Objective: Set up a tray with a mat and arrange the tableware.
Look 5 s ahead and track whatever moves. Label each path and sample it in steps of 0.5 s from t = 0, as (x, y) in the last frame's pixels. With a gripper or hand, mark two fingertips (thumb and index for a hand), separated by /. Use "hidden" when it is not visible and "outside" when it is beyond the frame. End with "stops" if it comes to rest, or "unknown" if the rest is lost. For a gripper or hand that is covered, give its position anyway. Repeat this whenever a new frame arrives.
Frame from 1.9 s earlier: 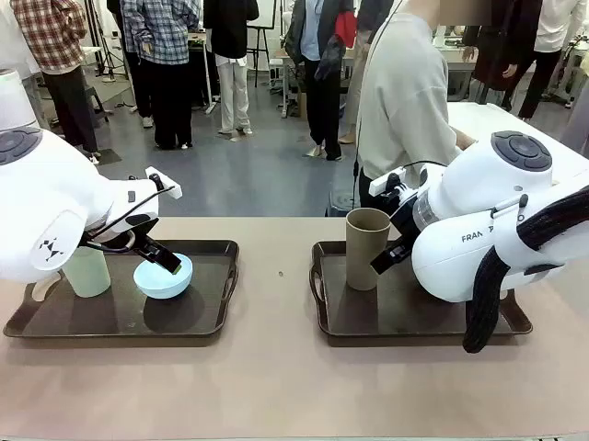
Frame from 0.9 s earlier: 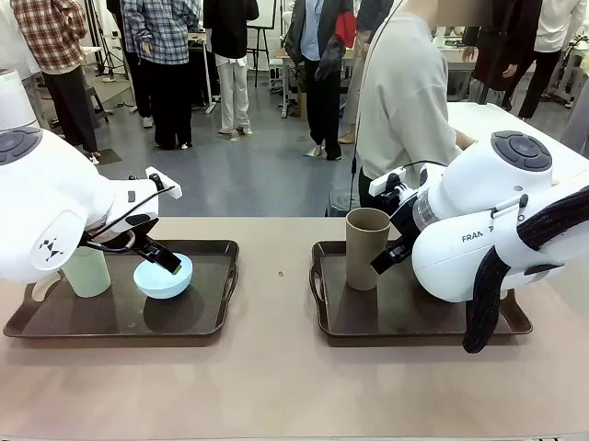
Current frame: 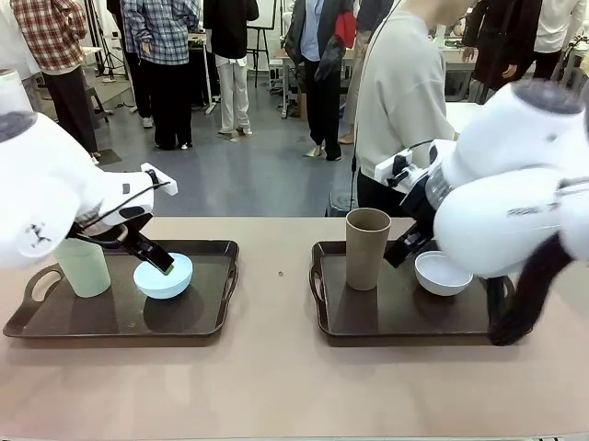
teal cloth mat: hidden hidden hidden (492, 149) (432, 156) (354, 159) (281, 159) (251, 158) (205, 155) (190, 164) (186, 181)
hand on the left: outside (502, 152)/(507, 161) (494, 151)/(496, 158) (487, 150)/(484, 156) (416, 148)/(414, 156) (330, 145)/(325, 152) (269, 141)/(261, 145) (248, 139)/(240, 141) (205, 136)/(197, 138) (179, 144)/(170, 148) (167, 161)/(157, 164)
hand on the right: outside (484, 145)/(491, 148) (483, 138)/(490, 141) (482, 130)/(488, 135) (427, 137)/(433, 141) (361, 142)/(370, 148) (302, 147)/(310, 155) (271, 150)/(278, 161) (223, 149)/(228, 159) (212, 154)/(220, 163) (214, 169)/(224, 176)
robot's left gripper: (170, 270)/(139, 250) (130, 274)/(100, 255) (115, 276)/(85, 257) (76, 252)/(54, 251) (2, 217)/outside outside outside stops
robot's right gripper: (419, 242)/(387, 265) (498, 275)/(462, 298) (513, 287)/(476, 308) (542, 270)/(519, 262) outside outside outside outside stops

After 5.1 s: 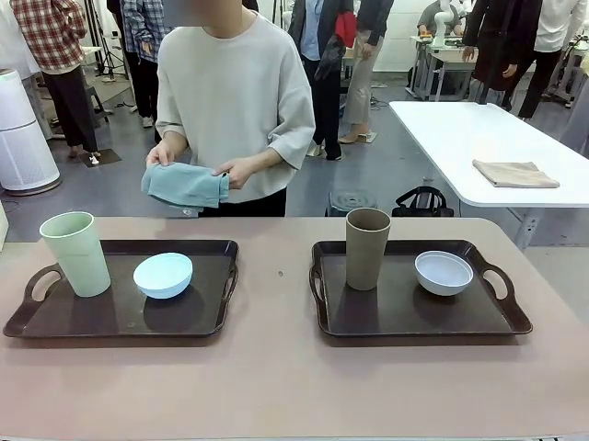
teal cloth mat: (185, 186) (168, 191) (146, 198) (137, 200) (133, 201) (147, 195) (162, 190) (164, 185) (163, 182) (182, 184) (184, 179)
hand on the left: (166, 164)/(156, 167) (145, 168)/(135, 172) (115, 178)/(103, 183) (105, 180)/(94, 185) (102, 181)/(90, 186) (116, 174)/(104, 179) (131, 163)/(121, 170) (140, 148)/(132, 155) (154, 139)/(149, 144) (167, 139)/(163, 145) (157, 144)/(154, 150)
hand on the right: (214, 174)/(225, 180) (199, 176)/(212, 183) (178, 178)/(192, 185) (172, 180)/(185, 187) (170, 180)/(182, 187) (183, 176)/(194, 182) (198, 176)/(209, 184) (198, 180)/(207, 189) (186, 164)/(182, 161) (170, 149)/(166, 146) (185, 146)/(181, 149)
robot's left gripper: outside outside outside outside outside outside outside outside outside (16, 225)/(13, 206) (23, 235)/(20, 214)
robot's right gripper: outside outside outside outside outside outside outside (568, 258)/(567, 221) (480, 227)/(440, 200) (374, 183)/(324, 162) (338, 165)/(291, 150)

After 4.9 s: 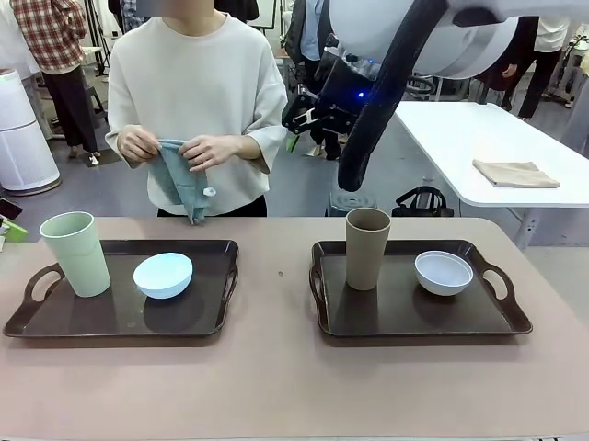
teal cloth mat: (183, 178) (189, 184) (190, 184) (190, 183) (180, 181) (179, 182) (177, 176) (166, 156) (162, 161) (167, 160) (173, 158)
hand on the left: (159, 145)/(156, 152) (148, 140)/(143, 142) (167, 136)/(162, 143) (175, 135)/(172, 143) (163, 137)/(162, 145) (136, 137)/(132, 145) (112, 127)/(118, 144) (103, 116)/(107, 130) (141, 109)/(142, 118) (158, 112)/(159, 118) (158, 117)/(159, 124)
hand on the right: (184, 148)/(179, 151) (189, 139)/(185, 143) (185, 138)/(182, 144) (184, 135)/(180, 143) (191, 134)/(187, 139) (212, 138)/(209, 143) (253, 149)/(251, 158) (267, 154)/(271, 164) outside outside (178, 108)/(176, 117)
robot's left gripper: (24, 236)/(21, 215) (23, 236)/(21, 215) (20, 233)/(20, 210) (20, 237)/(36, 208) (11, 238)/(31, 209) (6, 231)/(24, 203) (14, 236)/(33, 208) (43, 253)/(63, 229) (43, 263)/(66, 240) (45, 263)/(68, 240) (67, 262)/(82, 240)
robot's right gripper: (338, 165)/(291, 150) (340, 161)/(292, 144) (340, 161)/(292, 145) (312, 172)/(263, 162) (265, 197)/(216, 192) (256, 199)/(208, 195) (246, 210)/(198, 207) (210, 242)/(163, 240) (214, 253)/(169, 252) (213, 256)/(168, 256) (217, 264)/(174, 267)

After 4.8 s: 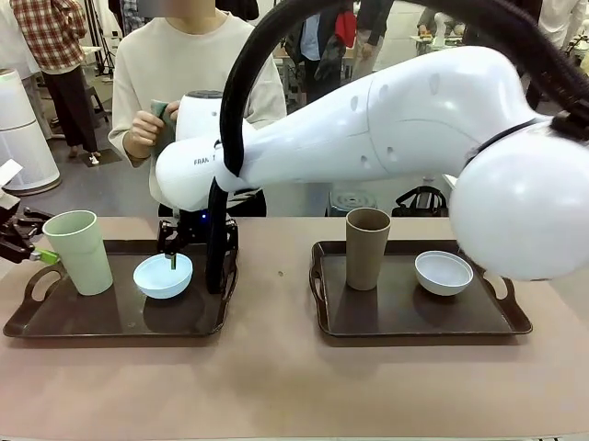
light green cup: (82, 253) (84, 252) (86, 251) (87, 250) (87, 249) (86, 248) (76, 239) (51, 215) (39, 190) (41, 195) (41, 195)
light blue bowl: (163, 275) (163, 275) (163, 275) (163, 275) (161, 274) (159, 274) (160, 259) (163, 220) stops
teal cloth mat: (173, 156) (172, 161) (171, 165) (170, 170) (171, 172) (172, 173) (172, 167) (170, 149) (152, 156) (147, 232) (124, 264)
hand on the left: (159, 118)/(162, 124) (156, 116)/(155, 124) (153, 115)/(148, 124) (150, 113)/(141, 124) (140, 118)/(131, 128) (130, 123)/(121, 132) (108, 112)/(102, 122) (66, 77)/(70, 90) (41, 77)/(45, 91) (44, 200)/(40, 212) (14, 257)/(5, 267)
hand on the right: (172, 106)/(171, 115) (186, 111)/(183, 120) (200, 117)/(195, 125) (214, 122)/(207, 130) (218, 126)/(213, 134) (223, 130)/(220, 138) (242, 127)/(239, 136) (282, 112)/(279, 123) (273, 107)/(269, 116) (245, 214)/(241, 225) (219, 264)/(211, 277)
robot's left gripper: (57, 260)/(75, 238) (77, 271)/(91, 250) (85, 276)/(101, 254) (91, 277)/(107, 254) (104, 270)/(108, 263) (107, 268)/(108, 266) (84, 277)/(101, 255) (59, 250)/(83, 226) (48, 227)/(73, 203) stops
robot's right gripper: (218, 264)/(174, 266) (211, 265)/(169, 268) (210, 269)/(168, 272) (204, 271)/(172, 274) (196, 275)/(180, 277) (188, 275)/(186, 275) (186, 260)/(184, 260) (196, 222)/(194, 222) stops

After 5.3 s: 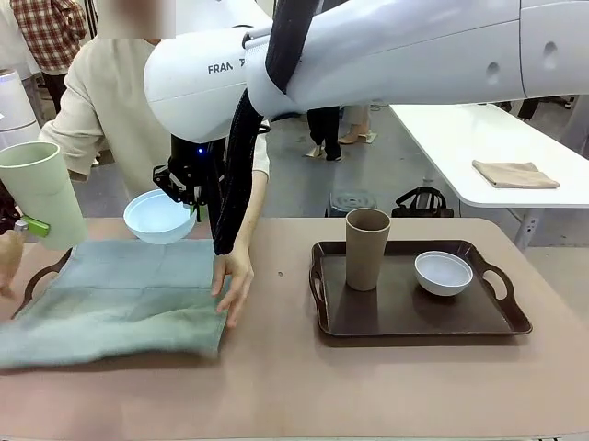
light green cup: (41, 195) (41, 195) (41, 195) (41, 195) (41, 195) (41, 195) (61, 219) (83, 232) (91, 236) (101, 247) (111, 254)
light blue bowl: (160, 217) (160, 217) (160, 217) (160, 217) (160, 217) (160, 217) (170, 237) (173, 253) (173, 258) (176, 270) (176, 277)
hand on the left: (15, 295)/(0, 300) (63, 251)/(52, 261) (95, 227)/(87, 234) (149, 201)/(143, 209) outside (158, 207)/(153, 218) (159, 215)/(154, 224) (167, 220)/(160, 228) (175, 219)/(168, 228) outside outside
hand on the right: (215, 293)/(219, 311) (237, 240)/(246, 262) (241, 232)/(247, 243) (273, 206)/(275, 215) (318, 212)/(324, 219) (287, 215)/(292, 223) (286, 218)/(292, 227) (292, 218)/(298, 226) (307, 214)/(314, 222) (326, 207)/(333, 214) (336, 201)/(341, 208)
robot's left gripper: (50, 231)/(75, 207) (50, 231)/(75, 207) (50, 231)/(75, 207) (50, 231)/(75, 207) (50, 231)/(75, 207) (50, 231)/(75, 207) (68, 259)/(91, 236) (94, 261)/(113, 240) (95, 266)/(115, 243) (108, 280)/(128, 254) (113, 285)/(133, 259)
robot's right gripper: (197, 218)/(194, 218) (197, 218)/(194, 218) (197, 218)/(194, 218) (197, 218)/(194, 218) (197, 218)/(194, 218) (197, 218)/(194, 218) (209, 239)/(206, 239) (202, 254)/(200, 254) (203, 255)/(201, 255) (207, 271)/(205, 271) (206, 278)/(200, 278)

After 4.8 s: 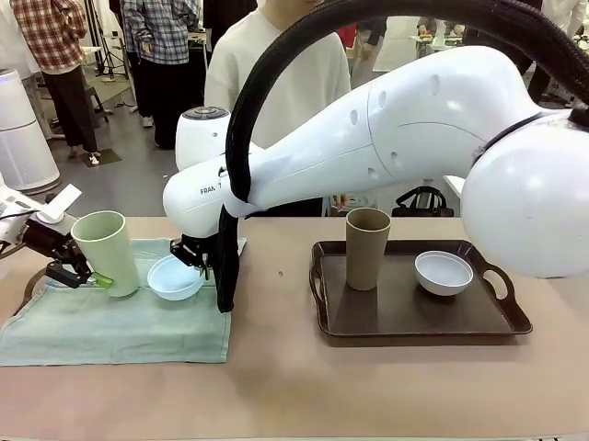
beige cloth mat: hidden hidden hidden (515, 175) (515, 175) (515, 175) (516, 173) (515, 171) (509, 170) (495, 170) (478, 171)
hand on the left: outside (296, 211)/(302, 219) (379, 202)/(381, 209) (449, 185)/(447, 192) (493, 174)/(490, 182) (514, 175)/(514, 184) (524, 173)/(527, 182) (526, 170)/(529, 178) (516, 169)/(519, 175) (498, 169)/(500, 176) (477, 169)/(478, 177)
hand on the right: (336, 201)/(341, 208) outside outside (411, 164)/(417, 168) (449, 150)/(460, 150) (476, 152)/(488, 153) (495, 155)/(506, 158) (503, 155)/(513, 157) (500, 155)/(509, 156) (490, 156)/(499, 156) (477, 156)/(487, 156)
robot's left gripper: (112, 284)/(131, 259) (114, 284)/(135, 256) (111, 281)/(131, 253) (80, 269)/(94, 245) (76, 244)/(69, 223) (98, 202)/(75, 184) (96, 202)/(72, 186) (97, 203)/(73, 186) (97, 205)/(72, 190) (87, 248)/(51, 237) (84, 249)/(49, 240)
robot's right gripper: (205, 277)/(203, 277) (223, 277)/(183, 278) (212, 264)/(179, 264) (230, 233)/(184, 231) (263, 224)/(215, 223) (315, 203)/(261, 203) (326, 200)/(271, 201) (324, 200)/(270, 201) (327, 202)/(272, 204) (395, 232)/(337, 234) (408, 236)/(350, 234)

